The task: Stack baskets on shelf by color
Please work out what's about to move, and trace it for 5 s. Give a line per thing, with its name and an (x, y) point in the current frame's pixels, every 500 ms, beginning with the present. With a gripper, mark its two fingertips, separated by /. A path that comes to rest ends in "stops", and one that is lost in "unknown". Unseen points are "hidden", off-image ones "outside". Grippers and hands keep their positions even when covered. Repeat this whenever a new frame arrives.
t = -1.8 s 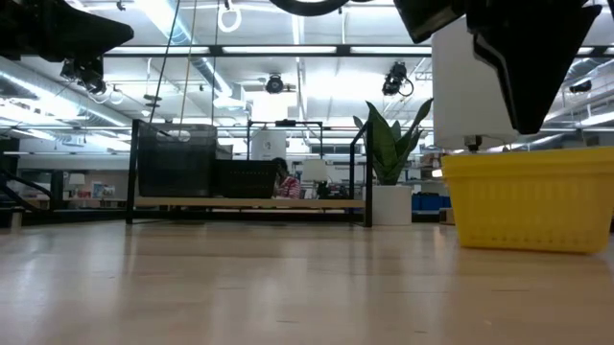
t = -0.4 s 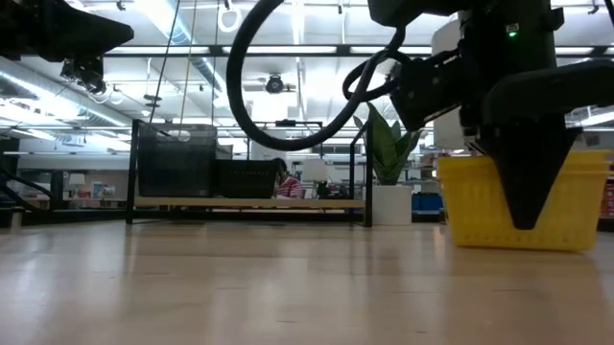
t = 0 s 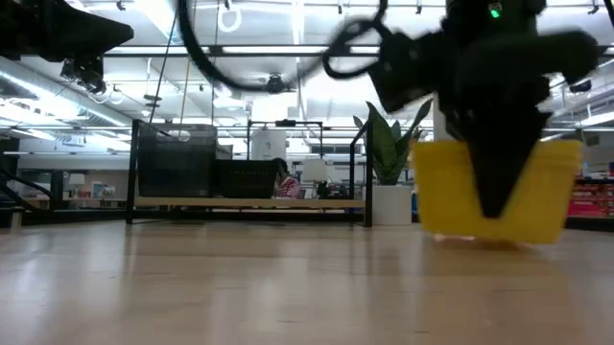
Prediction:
yellow plastic basket: (496, 191) (405, 124) (339, 100) (330, 121) (320, 143) (324, 171) (324, 177) stops
robot's right gripper: (495, 219)/(494, 219) (392, 140)/(392, 140) (327, 114)/(327, 114) (298, 136)/(299, 136) (312, 151)/(312, 151) (327, 184)/(327, 184) (316, 182)/(318, 178) (294, 147)/(300, 143) (304, 108)/(309, 108) (362, 74)/(366, 80) (430, 97)/(433, 106)

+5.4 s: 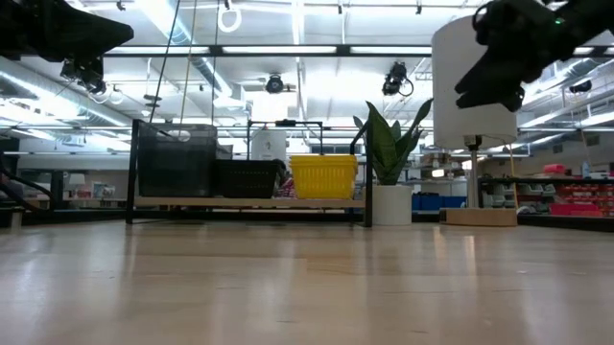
robot's right gripper: (454, 89)/(454, 103) (476, 91)/(472, 109) (479, 104)/(474, 122) (477, 109)/(472, 120) stops

